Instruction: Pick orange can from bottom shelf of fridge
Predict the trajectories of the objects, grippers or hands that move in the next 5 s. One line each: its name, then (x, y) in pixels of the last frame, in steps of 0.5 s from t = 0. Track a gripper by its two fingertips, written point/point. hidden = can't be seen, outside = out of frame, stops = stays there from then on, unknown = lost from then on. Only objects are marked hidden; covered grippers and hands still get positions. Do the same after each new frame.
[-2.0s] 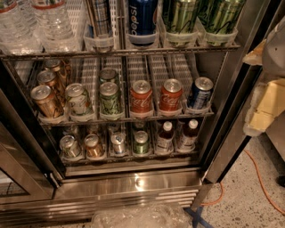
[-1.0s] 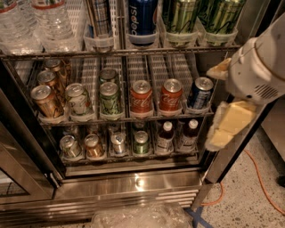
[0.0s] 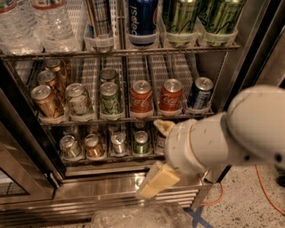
robot gripper: (138, 196)/(154, 122) (123, 192)/(145, 121) (118, 191)/(142, 121) (117, 190)/(145, 124) (120, 192)/(150, 136) (112, 189)/(142, 135) (105, 186)/(133, 135) (104, 185)/(134, 136) (103, 184)/(134, 137) (99, 184)/(132, 139) (89, 186)/(126, 144)

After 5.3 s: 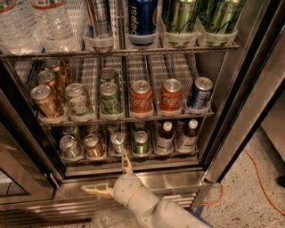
robot gripper: (82, 188)/(122, 147) (83, 190)/(123, 149) (83, 195)/(123, 156) (81, 198)/(122, 159) (82, 197)/(122, 159) (82, 192)/(122, 157) (83, 187)/(119, 157) (86, 182)/(115, 159) (89, 177)/(110, 159) (88, 172)/(109, 156) (90, 166)/(110, 151)

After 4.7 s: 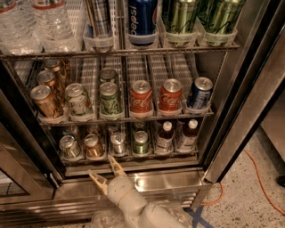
robot gripper: (88, 171)/(109, 155) (89, 164)/(109, 149) (87, 159)/(106, 144) (83, 155)/(102, 140) (79, 148)/(100, 134) (79, 148)/(99, 135) (80, 147)/(99, 136) (80, 147)/(99, 135) (80, 147)/(99, 134) (80, 148)/(99, 134) (82, 153)/(101, 137)

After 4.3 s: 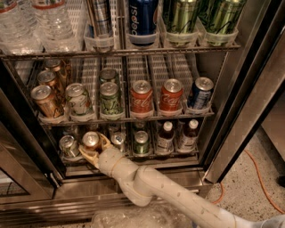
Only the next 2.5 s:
orange can: (93, 144) (94, 147) (96, 149) (98, 152) (101, 157) (103, 159)
robot gripper: (80, 147)/(98, 133) (82, 152)/(100, 136) (84, 157)/(102, 138) (86, 163)/(104, 142) (90, 170)/(107, 146) (93, 175)/(110, 150)

